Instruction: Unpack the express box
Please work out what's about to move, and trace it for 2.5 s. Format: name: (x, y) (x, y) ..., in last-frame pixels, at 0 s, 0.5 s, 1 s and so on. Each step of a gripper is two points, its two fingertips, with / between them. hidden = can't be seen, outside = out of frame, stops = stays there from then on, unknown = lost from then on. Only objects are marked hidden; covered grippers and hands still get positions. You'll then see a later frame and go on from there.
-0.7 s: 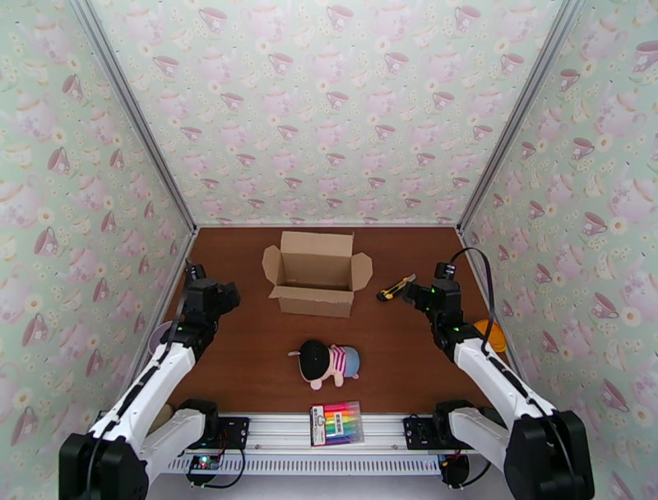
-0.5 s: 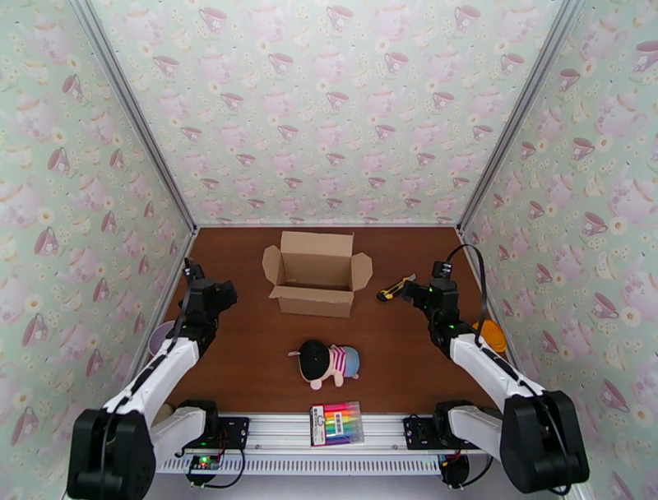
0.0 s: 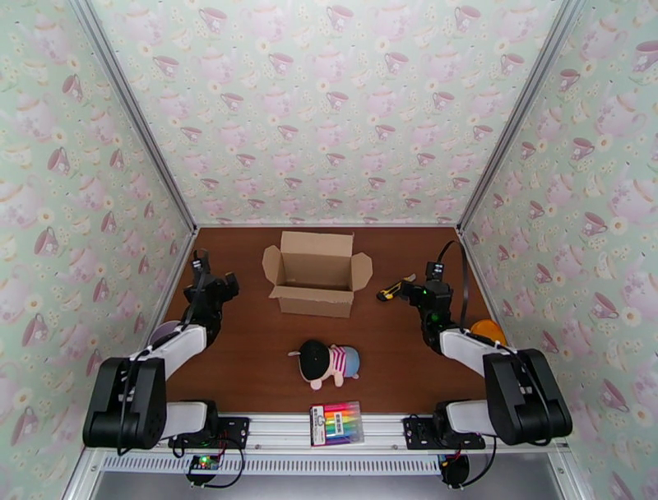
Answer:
left gripper: (192, 284)/(230, 276) (197, 287)/(236, 280) (202, 290)/(241, 283) stops

